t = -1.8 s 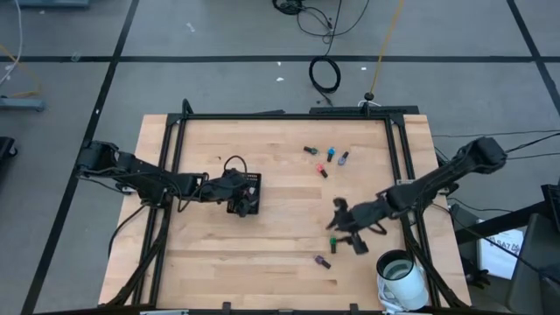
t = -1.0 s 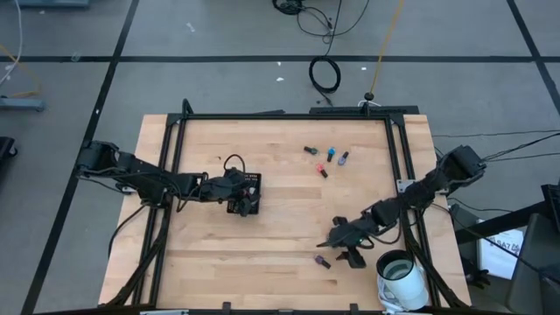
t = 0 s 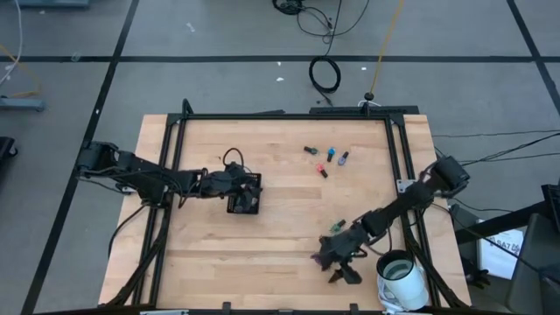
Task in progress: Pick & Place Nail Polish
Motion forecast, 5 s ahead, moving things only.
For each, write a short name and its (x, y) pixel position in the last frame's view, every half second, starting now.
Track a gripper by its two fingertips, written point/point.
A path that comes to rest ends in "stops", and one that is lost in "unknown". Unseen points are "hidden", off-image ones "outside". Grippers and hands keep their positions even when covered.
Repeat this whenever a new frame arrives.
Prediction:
green nail polish bottle: (338, 226) hidden hidden hidden hidden hidden (321, 196) (312, 178) (313, 178) (309, 179) (308, 179)
purple nail polish bottle: (318, 260) (309, 252) (299, 244) (294, 242) stops
robot's left gripper: (257, 179)/(264, 189) (257, 178)/(264, 188) (257, 178)/(264, 188) (257, 178)/(263, 188) (257, 178)/(263, 188) (257, 177)/(263, 187) (257, 177)/(264, 187) (273, 175)/(279, 182) (304, 176)/(310, 185) (306, 172)/(314, 181) (308, 174)/(314, 181)
robot's right gripper: (328, 284)/(322, 274) (321, 261)/(316, 250) (317, 245)/(312, 233) (341, 228)/(337, 216) (341, 231)/(337, 219) (342, 227)/(341, 224) (327, 207)/(326, 204) (311, 176)/(311, 174) stops

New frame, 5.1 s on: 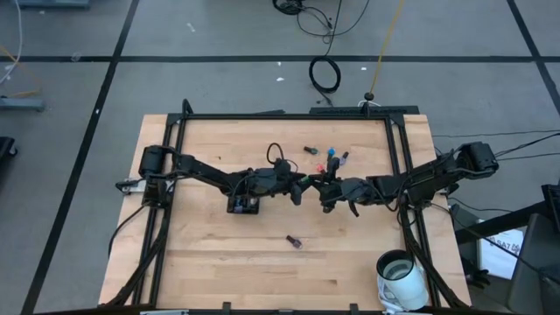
green nail polish bottle: (308, 179) (306, 174) (297, 169) (264, 171) (243, 185) (244, 185) hidden hidden hidden (248, 201) hidden
robot's left gripper: (308, 175)/(314, 181) (311, 176)/(312, 178) (301, 164)/(302, 166) (262, 171)/(264, 173) (245, 189)/(247, 189) (247, 188)/(250, 190) (245, 187)/(252, 190) (243, 184)/(257, 191) (254, 181)/(266, 191) (279, 213)/(279, 231) (295, 235)/(290, 250)
robot's right gripper: (307, 179)/(308, 176) (308, 178)/(308, 176) (310, 180)/(314, 166) (322, 173)/(328, 159) (325, 169)/(332, 156) (325, 169)/(332, 156) (326, 169)/(332, 156) (326, 169)/(332, 157) (319, 196)/(319, 182) (314, 205)/(313, 191) (314, 205)/(313, 191)

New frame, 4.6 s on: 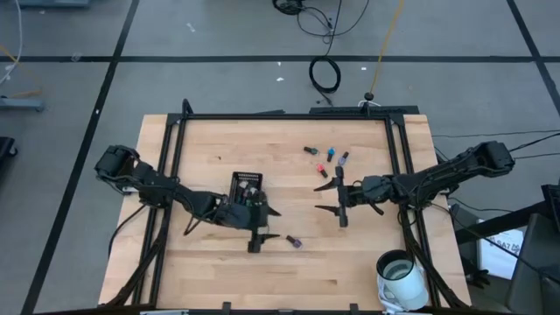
purple nail polish bottle: (294, 242) (294, 242) (294, 242) (294, 240) (296, 235) (297, 210) (299, 186) stops
robot's left gripper: (283, 215)/(282, 234) (296, 238)/(291, 253) (295, 235)/(290, 245) (294, 235)/(291, 242) (293, 233)/(293, 236) (295, 193)/(295, 195) (297, 183)/(297, 185) stops
robot's right gripper: (314, 205)/(313, 190) (314, 205)/(313, 191) (314, 205)/(313, 191) (314, 205)/(314, 191) (314, 204)/(314, 190) (312, 190)/(314, 177) (300, 192)/(301, 179) (297, 188)/(297, 179) (297, 189)/(297, 185) stops

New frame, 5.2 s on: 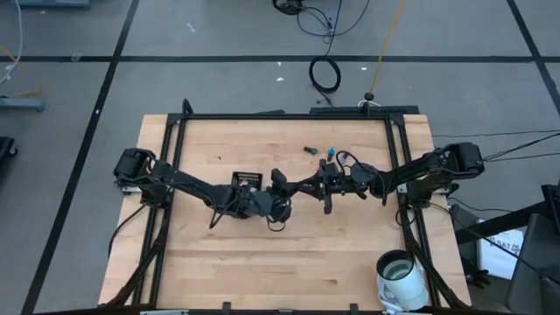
purple nail polish bottle: (299, 187) (299, 191) (299, 192) (298, 192) (296, 192) (295, 192) (291, 180) (262, 185) (248, 187) hidden hidden
robot's left gripper: (298, 186)/(297, 187) (298, 182)/(298, 187) (290, 177)/(291, 184) (295, 187)/(297, 195) (299, 186)/(301, 193) (300, 187)/(300, 189) (290, 180)/(290, 182) (257, 186)/(258, 188) (239, 185)/(241, 186) (244, 185)/(248, 188) (243, 181)/(249, 185)
robot's right gripper: (297, 188)/(297, 185) (298, 190)/(297, 186) (300, 194)/(299, 191) (299, 192)/(298, 189) (299, 193)/(298, 189) (299, 193)/(298, 188) (300, 198)/(297, 185) (307, 193)/(306, 179) (307, 193)/(306, 179) (308, 193)/(306, 180) (320, 167)/(327, 158)

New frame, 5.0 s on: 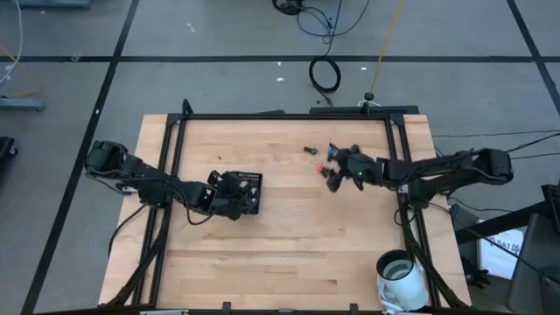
lavender nail polish bottle: hidden hidden hidden hidden hidden (342, 177) (341, 177) (328, 176) (320, 176) stops
robot's left gripper: (243, 181)/(249, 185) (243, 179)/(249, 184) (245, 179)/(251, 184) (246, 180)/(251, 185) (246, 180)/(251, 185) (246, 180)/(251, 185) (247, 180)/(252, 185) (261, 178)/(266, 182) (288, 175)/(291, 178) (312, 180)/(316, 187) (322, 178)/(328, 186)
robot's right gripper: (320, 167)/(327, 158) (341, 151)/(349, 146) (340, 156)/(347, 151) (337, 165)/(343, 158) (346, 179)/(349, 170) (344, 184)/(346, 175) (346, 181)/(346, 179) (330, 171)/(331, 169) (321, 180)/(321, 177) stops

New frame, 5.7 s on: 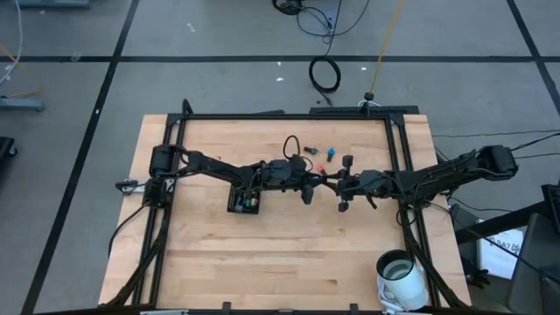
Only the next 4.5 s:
lavender nail polish bottle: (318, 179) (297, 178) (256, 184) (245, 188) (244, 187) (243, 186) (242, 186) hidden hidden hidden
pink nail polish bottle: (322, 171) (322, 171) (322, 171) (322, 171) (322, 171) (322, 171) (322, 171) (322, 171) (319, 173) (311, 175)
robot's left gripper: (323, 179)/(324, 181) (304, 175)/(305, 178) (258, 184)/(259, 186) (250, 188)/(252, 191) (250, 192)/(254, 199) (258, 186)/(262, 193) (260, 169)/(265, 176) (260, 166)/(264, 173) (259, 166)/(264, 173) (266, 173)/(269, 178)
robot's right gripper: (321, 179)/(321, 176) (321, 177)/(325, 163) (322, 176)/(326, 163) (322, 174)/(326, 162) (322, 175)/(326, 163) (321, 175)/(326, 165) (320, 176)/(325, 167) (320, 178)/(324, 171) (321, 178)/(322, 176) (309, 176)/(310, 173)

